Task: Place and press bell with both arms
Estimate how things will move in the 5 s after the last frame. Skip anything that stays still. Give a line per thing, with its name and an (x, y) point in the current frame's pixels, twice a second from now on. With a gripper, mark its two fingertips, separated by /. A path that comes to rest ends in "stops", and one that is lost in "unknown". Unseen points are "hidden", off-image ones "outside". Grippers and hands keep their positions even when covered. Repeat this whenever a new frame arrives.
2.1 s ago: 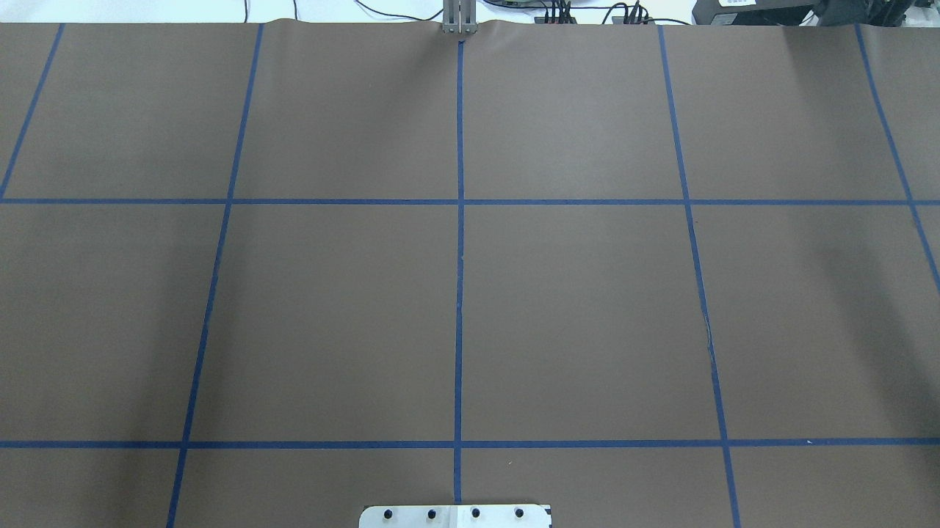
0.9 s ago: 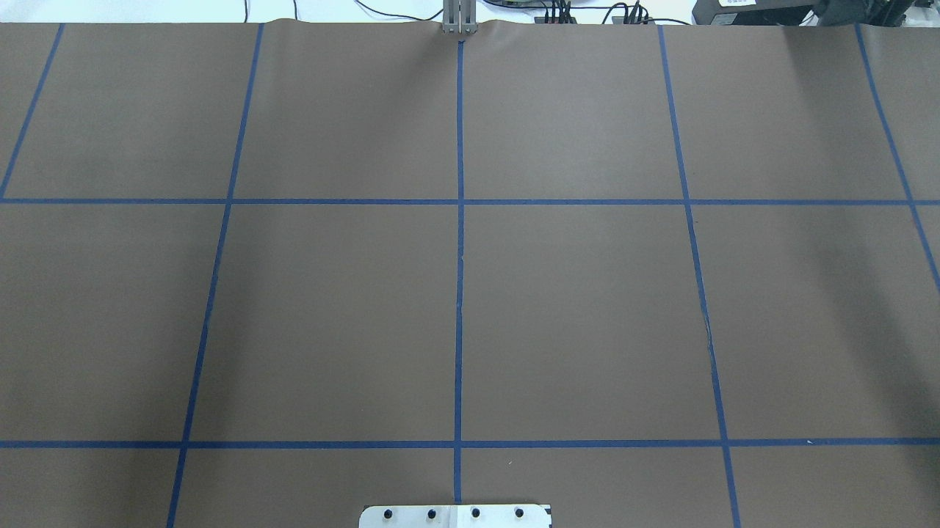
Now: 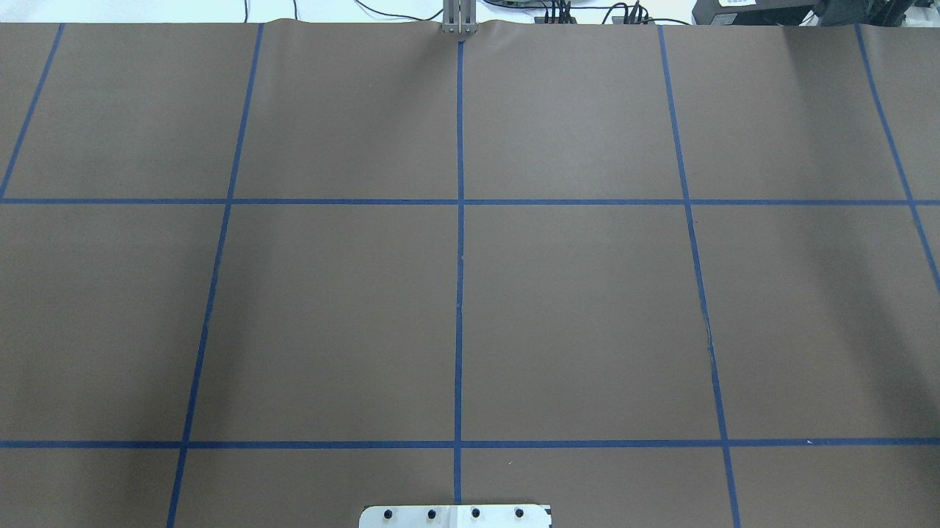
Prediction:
robot's right gripper: outside (918, 211)/outside (851, 211)/(900, 193) (844, 211)/(892, 192) stops

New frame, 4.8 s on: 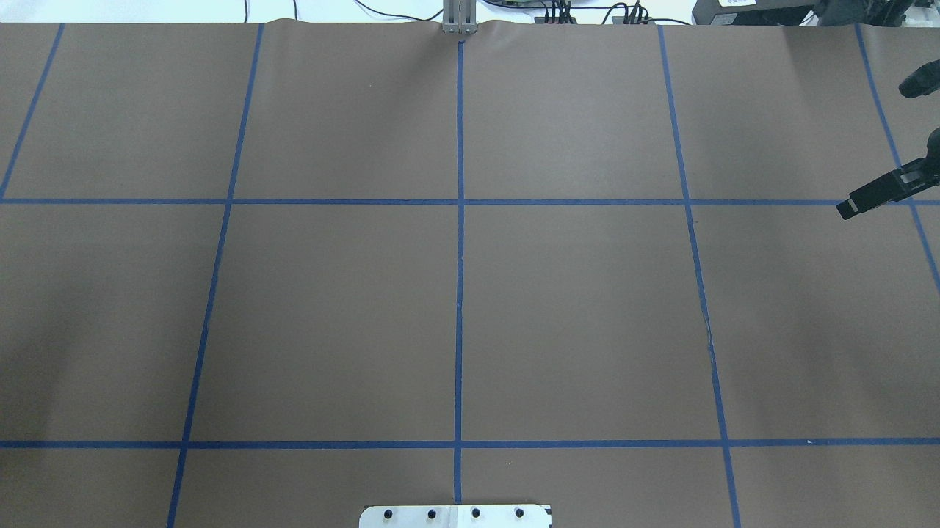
small blue bell: hidden hidden hidden (85, 317) (200, 254) (326, 212) (402, 217) (432, 233) (450, 243) stops
robot's left gripper: outside outside outside (57, 342)/(97, 348) (192, 250)/(233, 255) (323, 215)/(364, 217) (402, 225)/(440, 224) (428, 245)/(465, 244) (439, 252)/(476, 251) (442, 253)/(488, 252) (430, 225)/(484, 223)
robot's right gripper: (842, 212)/(890, 194) (841, 212)/(889, 194) (841, 212)/(888, 192) (840, 211)/(887, 192) (837, 208)/(884, 188) (834, 205)/(882, 185) (834, 204)/(881, 185) (834, 204)/(881, 185) (831, 205)/(878, 186) (825, 204)/(873, 186) (821, 200)/(870, 182)

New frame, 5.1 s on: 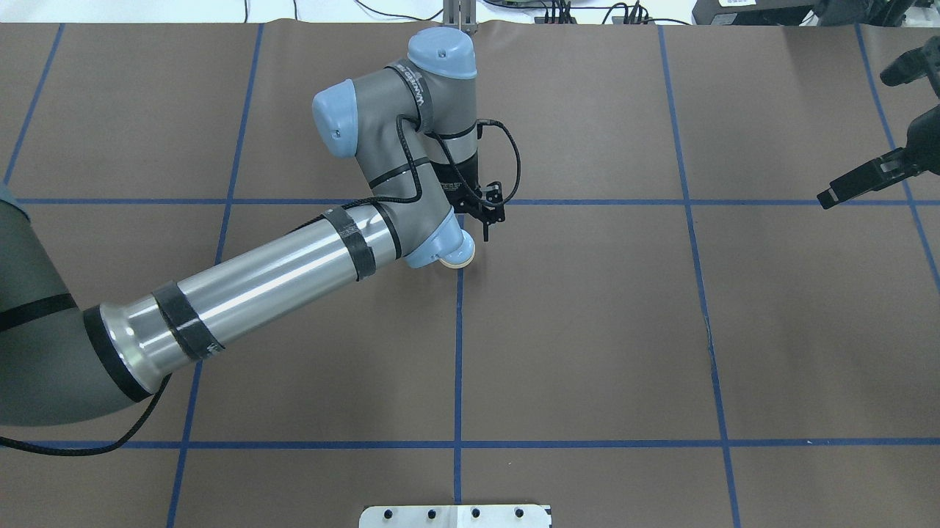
robot's left gripper: (425, 219)/(480, 216) (330, 143)/(389, 142) (129, 129)/(187, 141) outside outside outside outside stops
robot's right gripper: (820, 198)/(868, 180) (763, 177)/(814, 165) (651, 181)/(706, 173) (532, 197)/(591, 193) (429, 207)/(476, 205) (429, 224)/(434, 224) (446, 234)/(446, 234) (450, 238)/(450, 238) (457, 242)/(457, 242) (453, 239)/(453, 239) (454, 216)/(458, 216)

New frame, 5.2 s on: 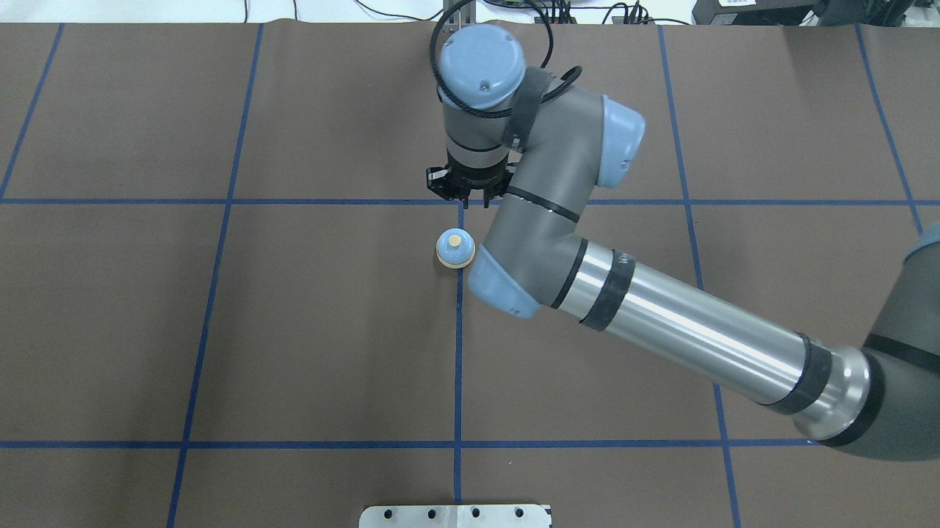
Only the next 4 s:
robot's right gripper: (470, 203)/(484, 202) (555, 156)/(611, 153) (748, 113)/(804, 104) outside outside outside outside stops

